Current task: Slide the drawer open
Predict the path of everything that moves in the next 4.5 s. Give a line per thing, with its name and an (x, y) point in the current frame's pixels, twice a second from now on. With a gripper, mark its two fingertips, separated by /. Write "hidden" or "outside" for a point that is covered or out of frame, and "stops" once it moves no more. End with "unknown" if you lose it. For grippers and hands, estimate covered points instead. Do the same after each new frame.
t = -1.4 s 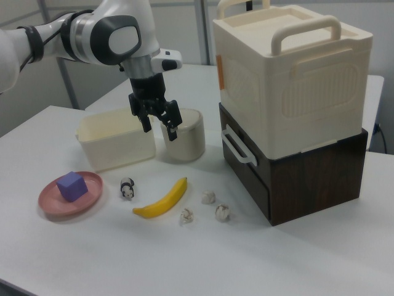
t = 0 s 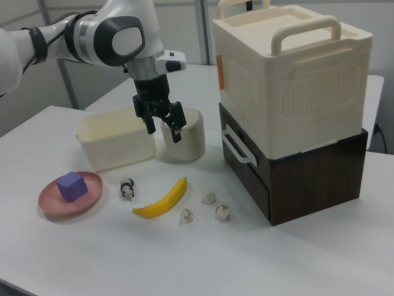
wooden drawer with white handle: (245, 162) (245, 162) (245, 162) (245, 162) (244, 162) (243, 163) (236, 162) (229, 160) (224, 159) (224, 159)
black robot gripper: (151, 133)/(177, 142) (157, 136)/(184, 144) (165, 139)/(193, 144) (181, 142)/(212, 134) (192, 150)/(222, 137) (199, 162)/(228, 145) (181, 162)/(211, 147) (158, 159)/(190, 148) (141, 150)/(173, 144) (140, 128)/(171, 133)

